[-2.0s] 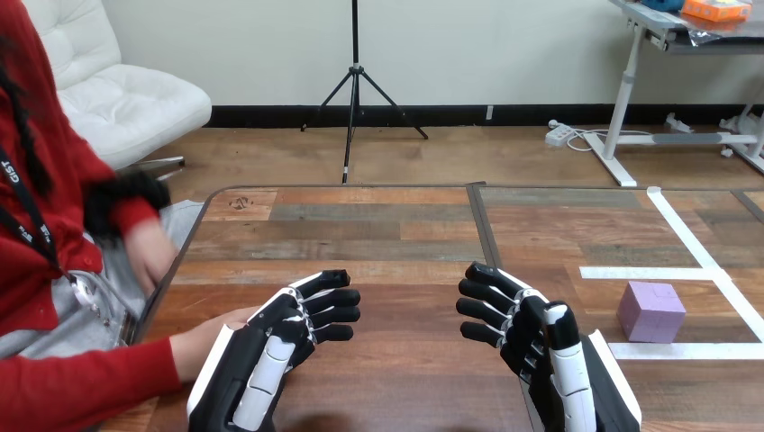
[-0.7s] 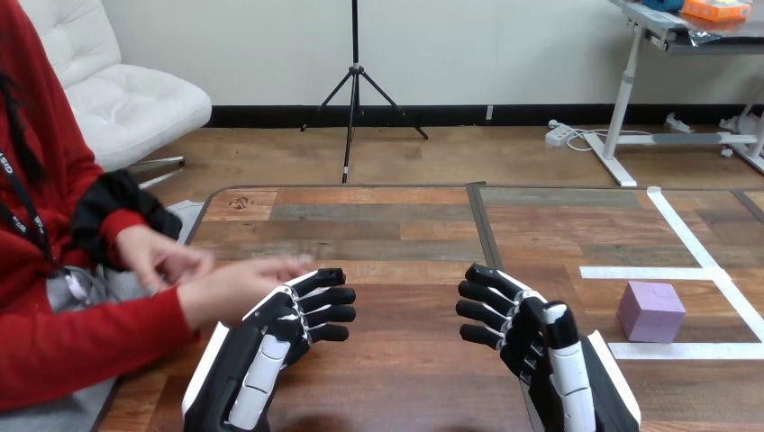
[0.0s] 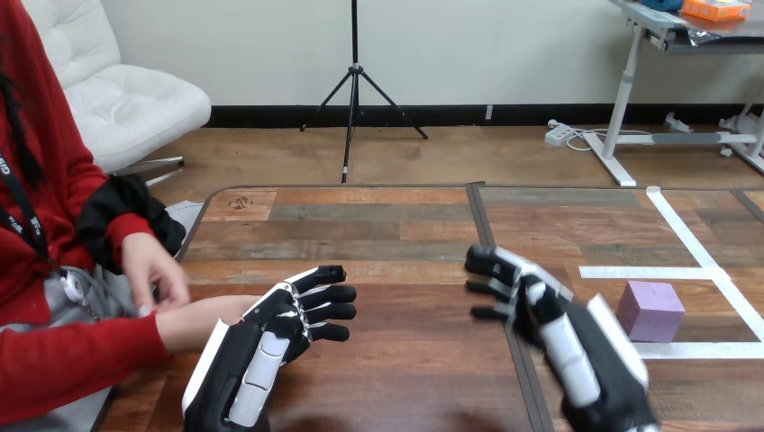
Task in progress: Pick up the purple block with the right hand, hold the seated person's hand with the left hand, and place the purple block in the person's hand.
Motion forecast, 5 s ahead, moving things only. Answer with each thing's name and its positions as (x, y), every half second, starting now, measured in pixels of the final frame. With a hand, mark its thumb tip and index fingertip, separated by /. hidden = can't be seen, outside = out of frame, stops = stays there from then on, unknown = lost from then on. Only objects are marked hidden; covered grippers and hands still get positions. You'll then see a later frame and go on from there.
right robot hand: (531, 286)/(468, 254) (531, 253)/(489, 226) (534, 224)/(515, 198) (541, 216)/(546, 174) (541, 243)/(573, 170) (552, 280)/(586, 185) (573, 311)/(595, 207) (584, 327)/(602, 226) (600, 343)/(613, 243) (618, 360)/(625, 260) (630, 362)/(637, 270)
human hand (black scrunchie on wrist) on the left: (147, 313)/(180, 304) (189, 279)/(209, 275) (228, 260)/(241, 255) (230, 266)/(240, 262) (223, 274)/(234, 268) (202, 283)/(214, 276) (163, 296)/(177, 289) (45, 319)/(42, 326) outside outside outside
human hand (with ring) on the right: (272, 298)/(290, 313) (284, 282)/(301, 299) (286, 268)/(302, 288) (274, 268)/(289, 279) (262, 273)/(275, 280) (265, 278)/(281, 300) (283, 297)/(295, 318) (296, 310)/(303, 334) (301, 312)/(306, 336) stops

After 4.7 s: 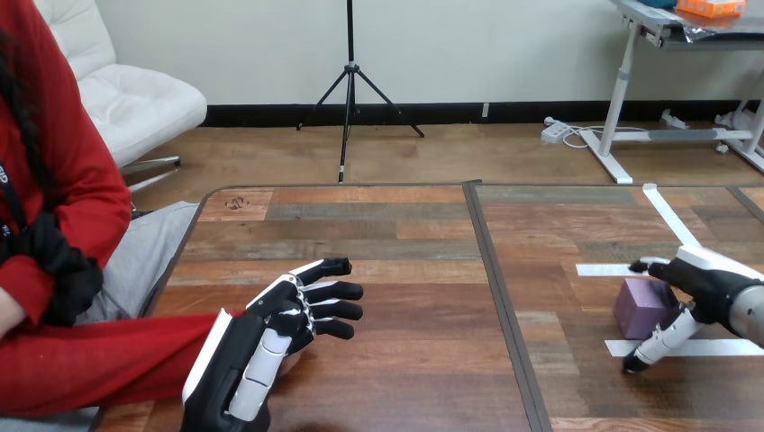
purple block: (651, 311) (651, 311) (651, 311) (651, 312) (644, 312) (636, 308) (629, 303) (621, 291) (611, 272) (602, 249) (595, 229)
left robot hand: (290, 317)/(351, 265) (289, 317)/(351, 266) (288, 317)/(351, 267) (286, 317)/(351, 268) (283, 315)/(349, 268) (281, 314)/(347, 268) (279, 314)/(345, 267) (297, 320)/(335, 265) (329, 330)/(319, 262) (313, 333)/(267, 230) (290, 338)/(218, 201)
right robot hand: (625, 366)/(630, 267) (634, 360)/(642, 272) (642, 353)/(653, 278) (646, 347)/(661, 282) (637, 347)/(654, 283) (629, 342)/(647, 279) (621, 337)/(639, 275) (612, 324)/(631, 263) (602, 305)/(624, 245) (593, 282)/(614, 221) (584, 263)/(605, 201)
human hand (black scrunchie on wrist) on the left: outside outside outside outside outside (26, 320)/(2, 338) (175, 235)/(187, 239) (310, 174)/(331, 177) (369, 166)/(367, 183) (386, 173)/(375, 186) (387, 181)/(372, 189)
human hand (with ring) on the right: (304, 310)/(308, 334) (304, 310)/(308, 334) (304, 310)/(308, 334) (304, 310)/(308, 334) (304, 310)/(308, 334) (306, 310)/(309, 333) (308, 308)/(311, 332) (313, 303)/(315, 325) (321, 295)/(320, 317) stops

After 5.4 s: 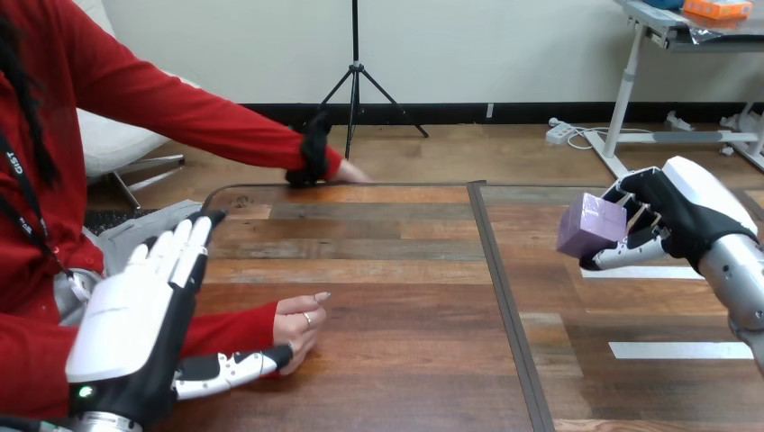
purple block: (591, 227) (592, 235) (591, 233) (590, 232) (589, 232) (589, 232) (589, 231) (589, 230) (588, 228) (583, 220) (576, 217)
left robot hand: (290, 352)/(223, 214) (285, 368)/(234, 229) (277, 378)/(244, 252) (268, 380)/(251, 265) (261, 377)/(255, 272) (254, 374)/(259, 279) (256, 368)/(260, 284) (258, 363)/(261, 289) (259, 359)/(261, 293) (257, 357)/(258, 294) (264, 359)/(261, 293)
right robot hand: (581, 263)/(602, 199) (581, 270)/(600, 208) (581, 268)/(600, 206) (580, 266)/(599, 204) (579, 266)/(598, 204) (578, 266)/(597, 204) (578, 265)/(597, 203) (578, 264)/(598, 202) (577, 262)/(597, 200) (572, 255)/(592, 191) (564, 252)/(585, 188)
human hand (with ring) on the right: (330, 295)/(323, 317) (333, 300)/(326, 321) (349, 310)/(335, 327) (356, 317)/(341, 332) (358, 323)/(342, 336) (361, 328)/(344, 340) (364, 329)/(347, 341) (367, 331)/(351, 342) (370, 331)/(353, 342) (367, 327)/(350, 338) (372, 321)/(356, 334)

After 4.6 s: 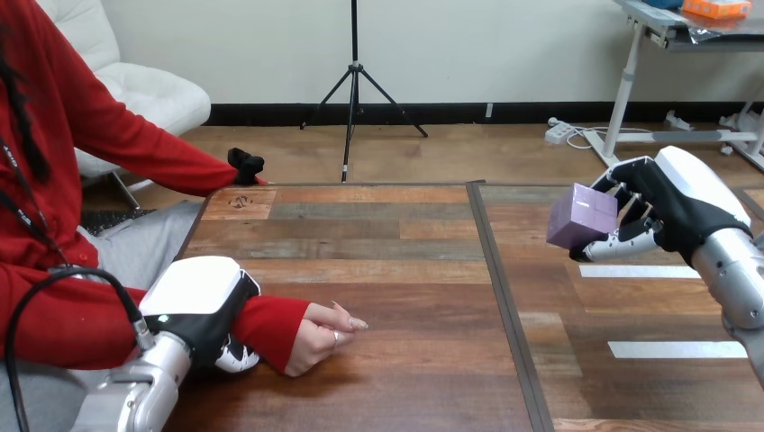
purple block: (583, 218) (574, 217) (566, 215) (534, 211) (504, 208) (483, 216) (465, 226) (450, 230) (442, 232) stops
left robot hand: (257, 357)/(258, 295) (266, 360)/(262, 293) (275, 363)/(266, 291) (294, 346)/(284, 273) (312, 317)/(300, 247) (332, 295)/(316, 222) (343, 281)/(325, 209) (350, 274)/(332, 202) (351, 273)/(335, 200) stops
right robot hand: (571, 253)/(591, 190) (562, 251)/(584, 188) (554, 249)/(577, 186) (522, 247)/(543, 183) (492, 245)/(513, 179) (472, 253)/(491, 186) (457, 263)/(472, 195) (446, 267)/(453, 199) (441, 269)/(441, 200) (438, 270)/(434, 200) (438, 271)/(433, 201)
human hand (with ring) on the right: (366, 326)/(350, 338) (373, 320)/(358, 333) (380, 314)/(365, 328) (396, 292)/(387, 309) (402, 226)/(437, 274) (405, 199)/(474, 245) (411, 191)/(488, 236) (417, 207)/(494, 228) (417, 211)/(484, 225) (417, 211)/(475, 224) (417, 212)/(473, 226)

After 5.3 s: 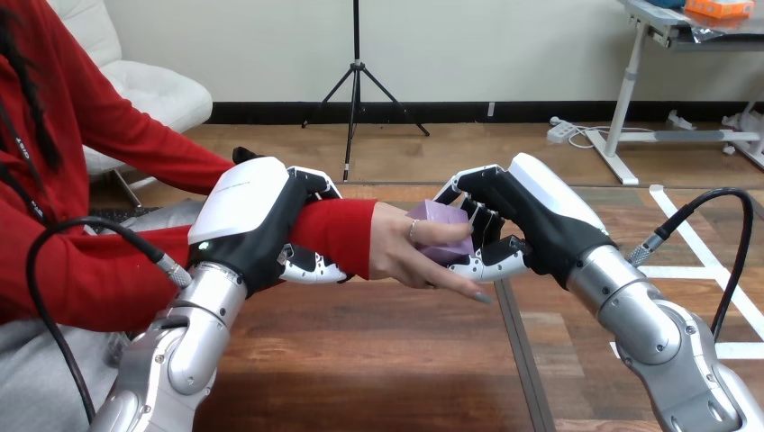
purple block: (439, 234) (441, 236) (439, 237) (433, 242) (426, 247) (421, 250) (416, 253) (400, 264) (367, 293) (351, 322) (333, 332)
left robot hand: (352, 274)/(341, 200) (356, 279)/(349, 204) (366, 280)/(361, 202) (383, 266)/(382, 199) (400, 251)/(403, 195) (396, 246)/(407, 201) (387, 243)/(406, 210) (375, 244)/(401, 215) (359, 248)/(386, 211) (341, 270)/(361, 210) (328, 292)/(333, 211)
right robot hand: (438, 272)/(433, 202) (433, 281)/(434, 206) (428, 277)/(435, 204) (419, 264)/(429, 202) (410, 252)/(423, 200) (409, 247)/(424, 205) (410, 245)/(427, 212) (421, 257)/(422, 230) (441, 273)/(423, 256) (466, 284)/(439, 257) (495, 285)/(455, 247)
human hand (with ring) on the right: (418, 212)/(473, 228) (420, 215)/(470, 234) (424, 212)/(468, 228) (420, 212)/(469, 220) (415, 212)/(469, 213) (408, 214)/(455, 206) (401, 216)/(438, 199) (384, 229)/(417, 219) (347, 270)/(385, 271) (320, 302)/(363, 319) (298, 310)/(349, 329)

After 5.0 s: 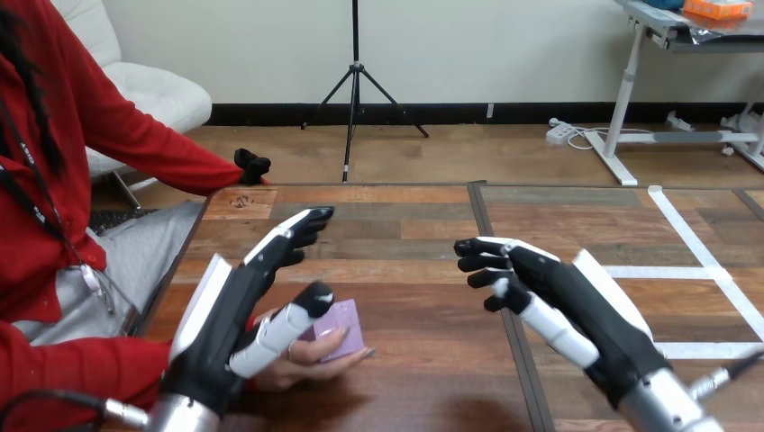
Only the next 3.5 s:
purple block: (333, 332) (334, 336) (335, 340) (335, 340) (335, 339) (377, 317) (418, 295) (443, 282)
left robot hand: (328, 292)/(333, 211) (325, 310)/(344, 233) (322, 327)/(355, 255) (314, 315)/(365, 259) (297, 313)/(359, 264) (280, 303)/(348, 264) (263, 292)/(336, 264) (253, 286)/(330, 264)
right robot hand: (495, 285)/(455, 247) (514, 292)/(459, 248) (532, 300)/(463, 249) (532, 301)/(457, 241) (530, 309)/(457, 248) stops
human hand (with ring) on the right: (298, 310)/(349, 329) (313, 308)/(349, 335) (327, 307)/(350, 340) (325, 308)/(350, 339) (325, 308)/(353, 338) (370, 286)/(399, 323) (415, 265)/(444, 308) (442, 252)/(472, 300)

